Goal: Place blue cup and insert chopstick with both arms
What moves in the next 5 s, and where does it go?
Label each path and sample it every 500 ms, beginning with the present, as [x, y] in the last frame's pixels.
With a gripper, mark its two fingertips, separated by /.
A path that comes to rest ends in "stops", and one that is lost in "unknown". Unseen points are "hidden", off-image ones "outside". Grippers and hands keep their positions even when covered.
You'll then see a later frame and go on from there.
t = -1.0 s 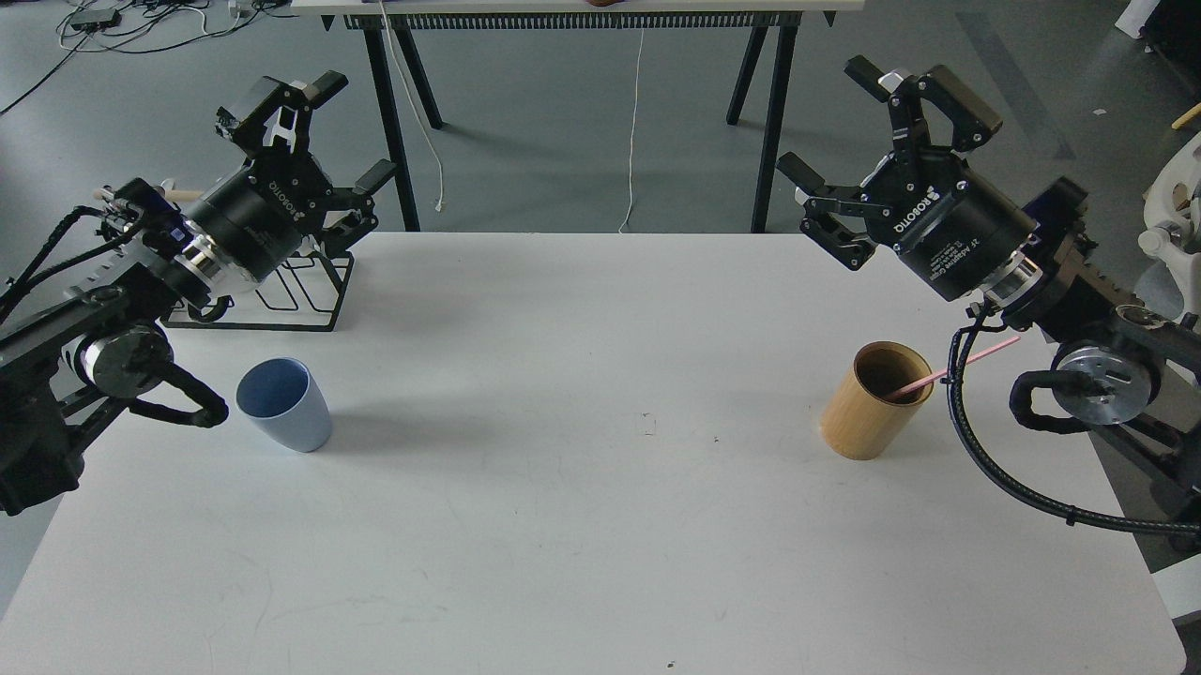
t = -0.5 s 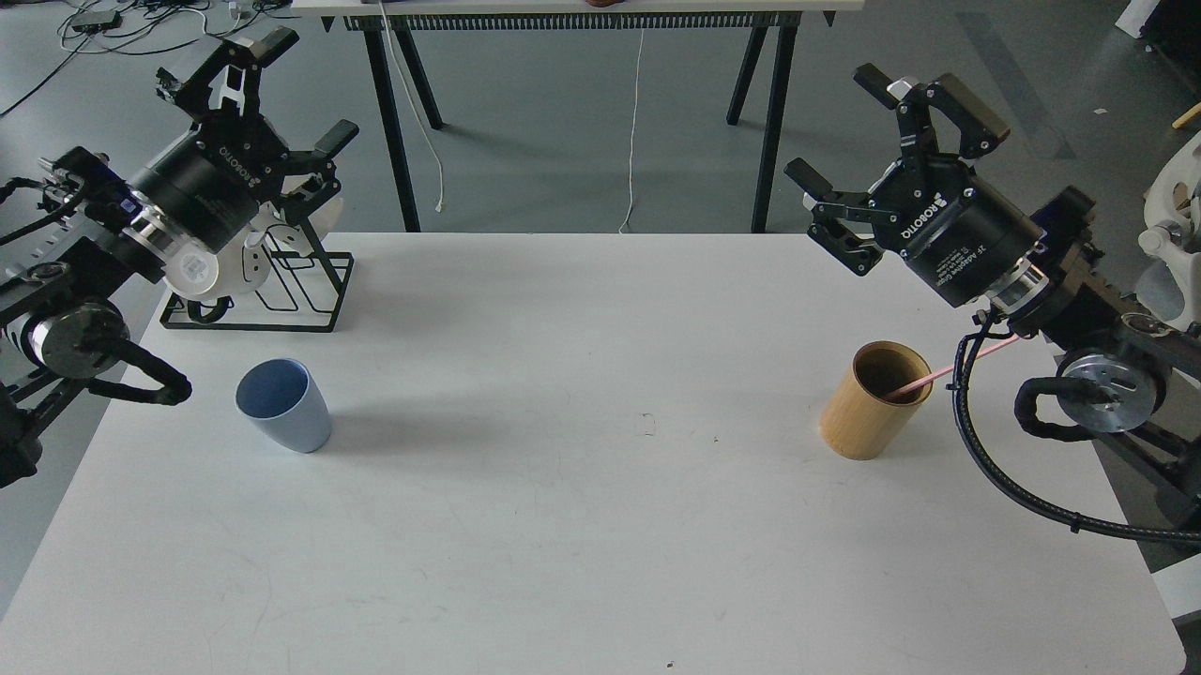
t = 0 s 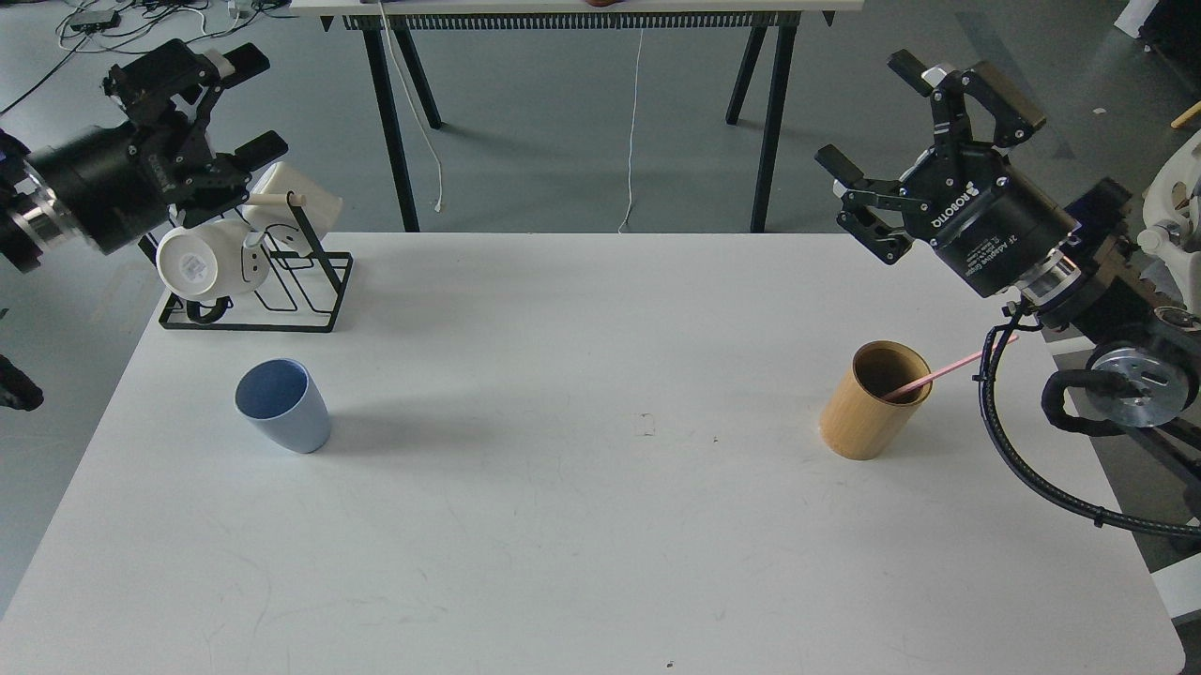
blue cup: [283, 405] [283, 405] [283, 405] [283, 405] [286, 402] [343, 361] [547, 321] [570, 353] [593, 386] [604, 402] [604, 403]
robot's left gripper: [262, 58]/[283, 136] [189, 350]/[124, 352] [243, 386]/[182, 383] [258, 387]/[213, 385] [239, 393]/[239, 393] [298, 330]/[298, 330] [523, 303]/[523, 303] [562, 351]/[562, 351] [572, 355]/[561, 347] [599, 354]/[558, 328] [485, 154]/[468, 207]
robot's right gripper: [888, 58]/[820, 146] [902, 59]/[834, 146] [917, 76]/[852, 161] [921, 84]/[856, 168] [924, 96]/[861, 177] [933, 91]/[869, 173] [1086, 8]/[996, 90] [1100, 19]/[1004, 97] [1081, 26]/[989, 103] [1076, 33]/[985, 110] [1099, 19]/[1070, 89]

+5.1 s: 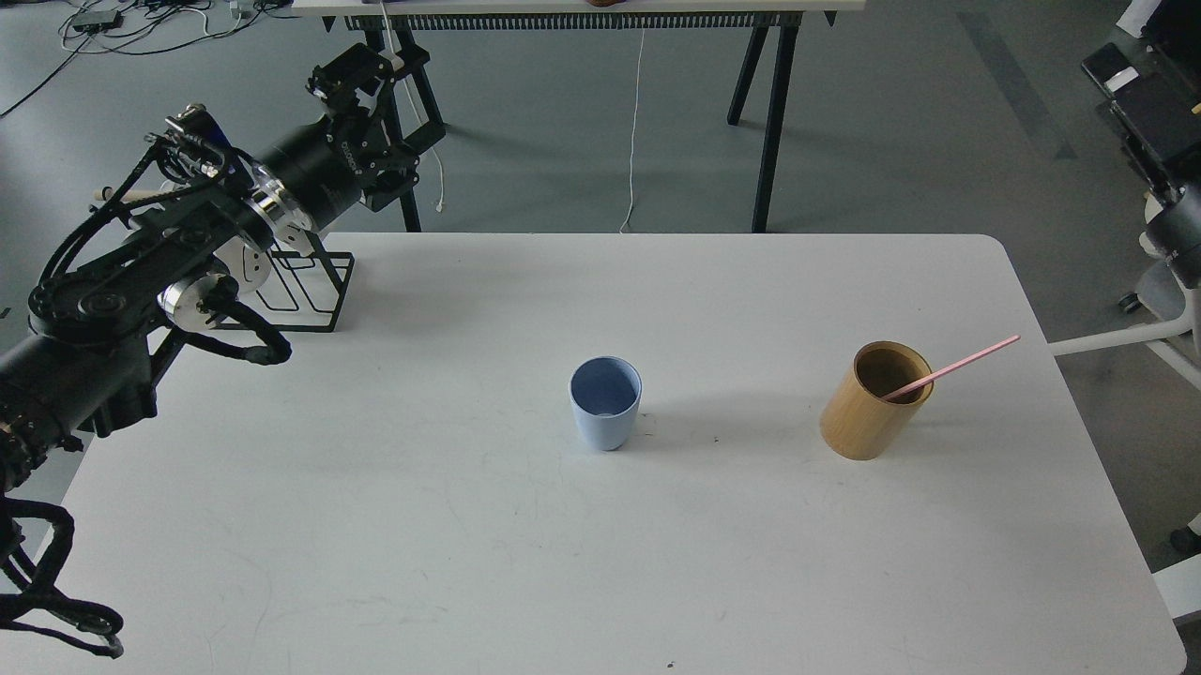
pink chopstick: [933, 377] [933, 377] [933, 377] [932, 376] [931, 374] [941, 352] [966, 279] [863, 256] [715, 282] [645, 305] [619, 353]
robot's left gripper: [429, 69]/[442, 140] [316, 11]/[377, 85] [319, 20]/[379, 94] [320, 35]/[380, 108] [321, 46]/[380, 118] [322, 57]/[380, 128] [323, 68]/[381, 138] [325, 84]/[381, 153] [340, 103]/[394, 170] [346, 115]/[400, 182] [346, 116]/[399, 183]
robot's right gripper: [1094, 52]/[1103, 97] [993, 283]/[1033, 296] [946, 343]/[972, 355] [953, 349]/[971, 357] [958, 353]/[965, 356] [960, 341]/[960, 341] [1003, 246]/[1003, 246] [919, 191]/[919, 191] [709, 237]/[710, 237] [657, 263]/[658, 262] [609, 316]/[644, 290]

